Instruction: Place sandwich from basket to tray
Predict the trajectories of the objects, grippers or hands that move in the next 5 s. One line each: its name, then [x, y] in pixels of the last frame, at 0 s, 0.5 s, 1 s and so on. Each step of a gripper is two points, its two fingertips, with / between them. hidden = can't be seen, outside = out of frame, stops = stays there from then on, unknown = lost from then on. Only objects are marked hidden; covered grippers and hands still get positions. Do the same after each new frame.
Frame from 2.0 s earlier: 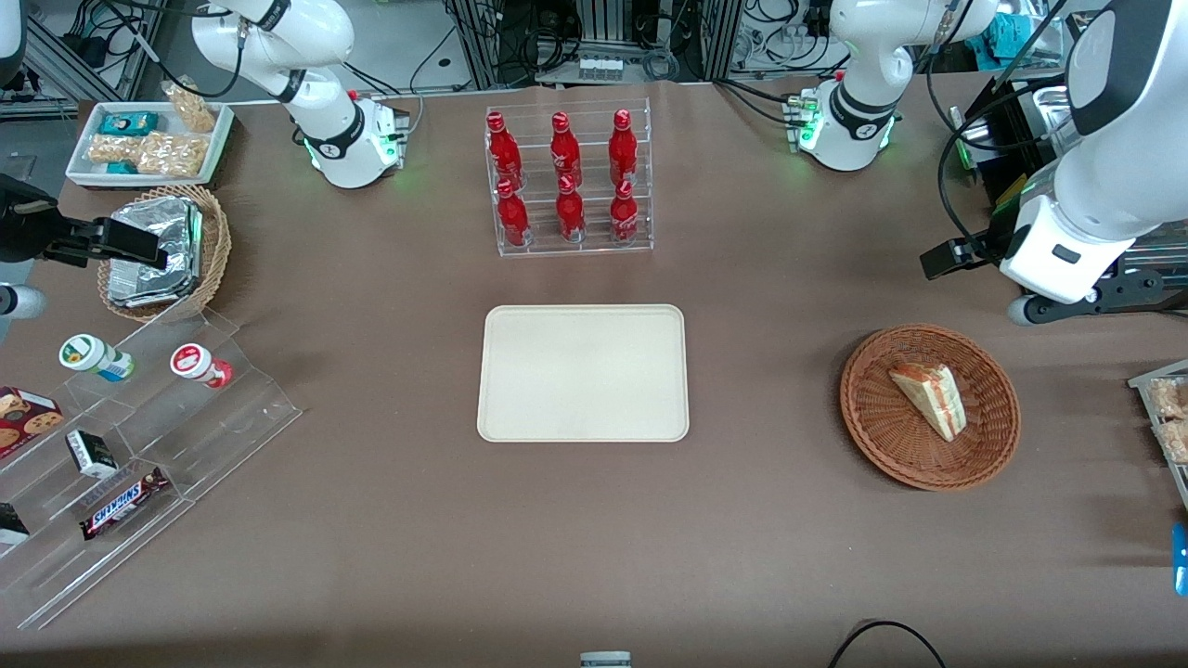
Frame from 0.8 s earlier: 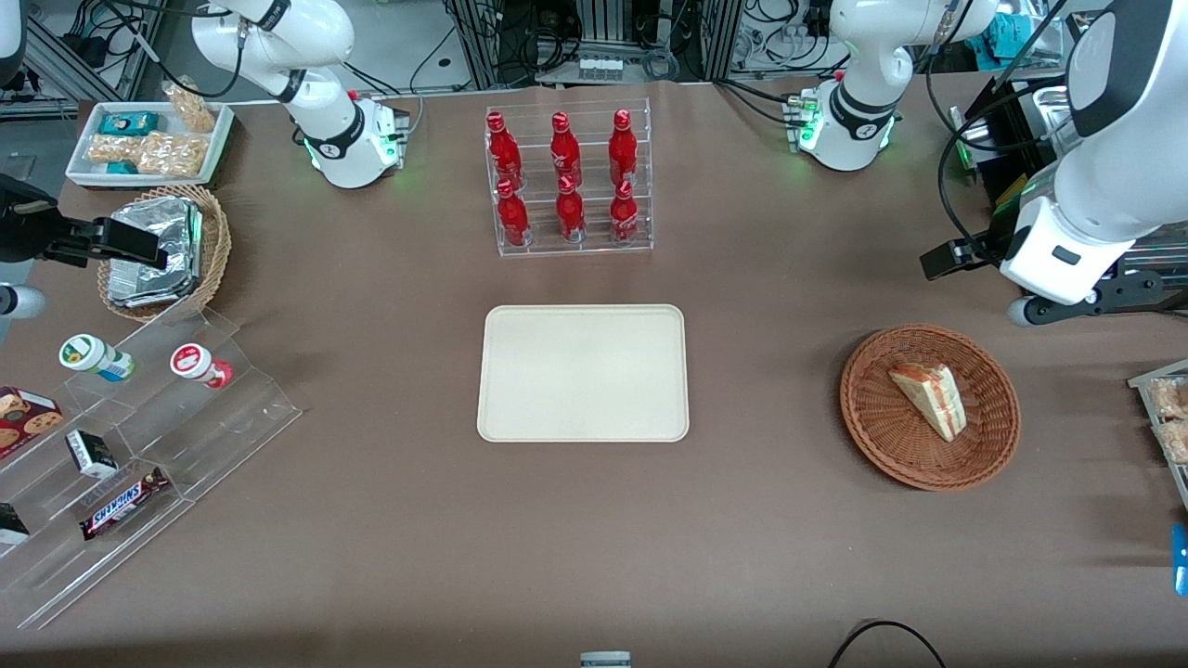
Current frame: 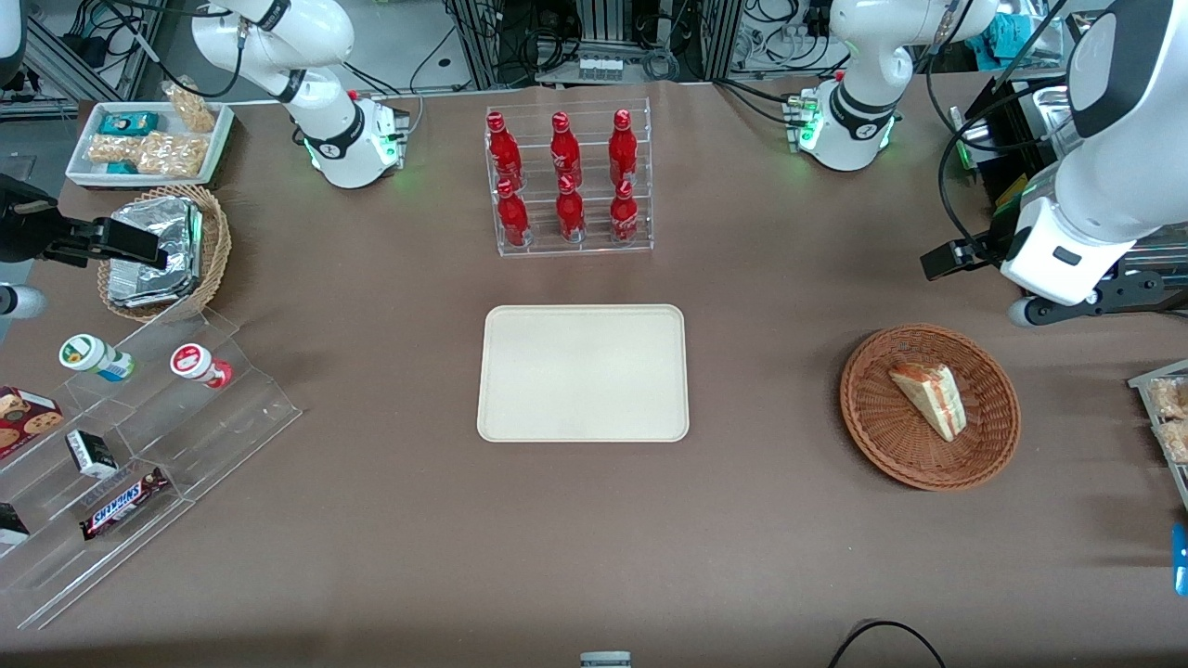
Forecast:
gripper: [933, 273]/[1002, 254] [931, 273]/[999, 254] [928, 303]/[989, 282] [910, 329]/[966, 308] [904, 337]/[958, 316] [908, 353]/[959, 329] [909, 375]/[952, 344] [910, 381]/[950, 347] [921, 401]/[955, 365] [910, 403]/[941, 368] [923, 395]/[940, 375]

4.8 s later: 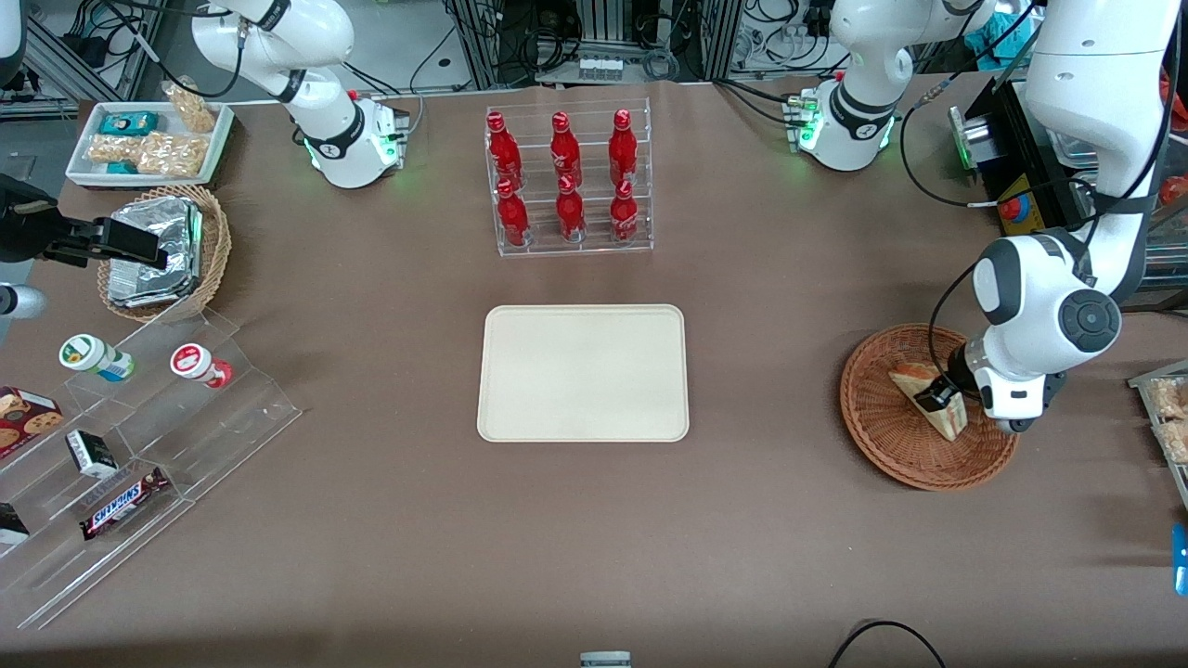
triangular sandwich: [932, 397] [879, 395] [826, 392] [686, 357] [583, 348] stops
gripper: [920, 399]/[944, 370] [927, 393]/[933, 385] [845, 386]/[852, 381] [669, 328]/[678, 327] [583, 332]/[591, 332] [579, 340]/[597, 338] [591, 357]/[641, 349] [670, 356]/[727, 341] [856, 308]/[922, 298] [1022, 241]/[1093, 236] [1006, 233]/[1080, 223]

